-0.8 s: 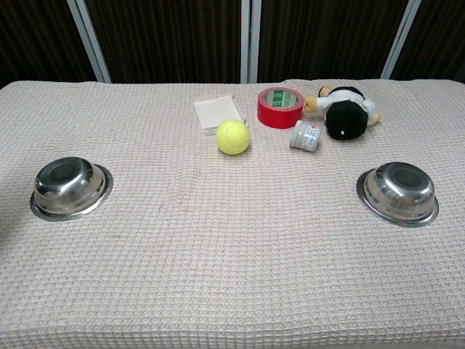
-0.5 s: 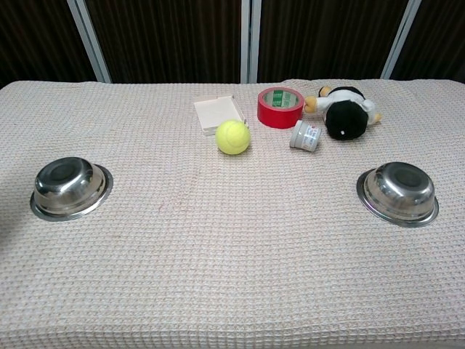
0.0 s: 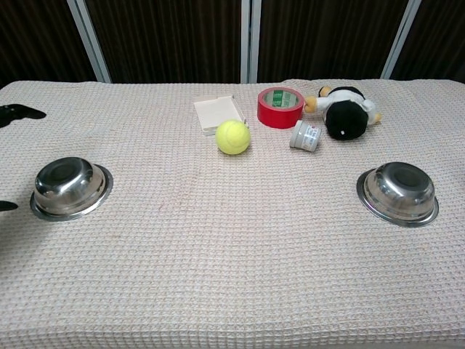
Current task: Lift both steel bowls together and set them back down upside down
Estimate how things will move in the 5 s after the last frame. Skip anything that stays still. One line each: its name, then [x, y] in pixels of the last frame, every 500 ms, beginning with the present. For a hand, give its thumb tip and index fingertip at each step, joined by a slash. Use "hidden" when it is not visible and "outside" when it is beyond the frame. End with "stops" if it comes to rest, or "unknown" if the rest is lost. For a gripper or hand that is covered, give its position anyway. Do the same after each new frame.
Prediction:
steel bowl: [71, 188] [71, 188] [71, 188] [71, 189] [73, 191] [74, 191] [73, 161] [80, 108] [104, 61] [164, 50] [188, 48]
steel bowl: [397, 194] [397, 193] [395, 191] [393, 189] [394, 189] [394, 188] [390, 173] [378, 128] [352, 77] [290, 55] [231, 52]
left robot hand: [17, 207]/[46, 115] [37, 213]/[72, 135] [53, 217]/[91, 150] [59, 219]/[96, 158] [63, 221]/[97, 165] [68, 220]/[98, 167] [69, 192]/[94, 132] [88, 144]/[90, 68] [125, 96]/[99, 10] [187, 76]/[151, 0] [209, 77]/[173, 0]
right robot hand: outside outside [407, 206]/[378, 147] [400, 203]/[373, 149] [399, 209]/[371, 157] [400, 211]/[371, 158] [400, 194]/[375, 139] [385, 150]/[374, 90] [354, 99]/[360, 41] [294, 68]/[307, 39] [237, 59]/[247, 43]

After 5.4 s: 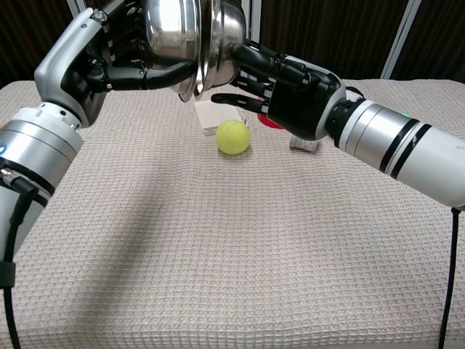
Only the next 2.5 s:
steel bowl: [173, 41] [147, 36] [89, 108] [91, 184] [101, 176] [105, 182]
steel bowl: [221, 42] [241, 42] [337, 113] [384, 190] [370, 213] [370, 213]
left robot hand: [194, 67]/[156, 0] [171, 64]/[132, 0] [95, 145]/[98, 68] [76, 218]/[120, 153] [76, 199]/[121, 121] [33, 183]/[65, 93]
right robot hand: [232, 51]/[238, 38] [256, 50]/[262, 38] [361, 125]/[350, 80] [426, 184]/[399, 138] [420, 173]/[406, 110] outside

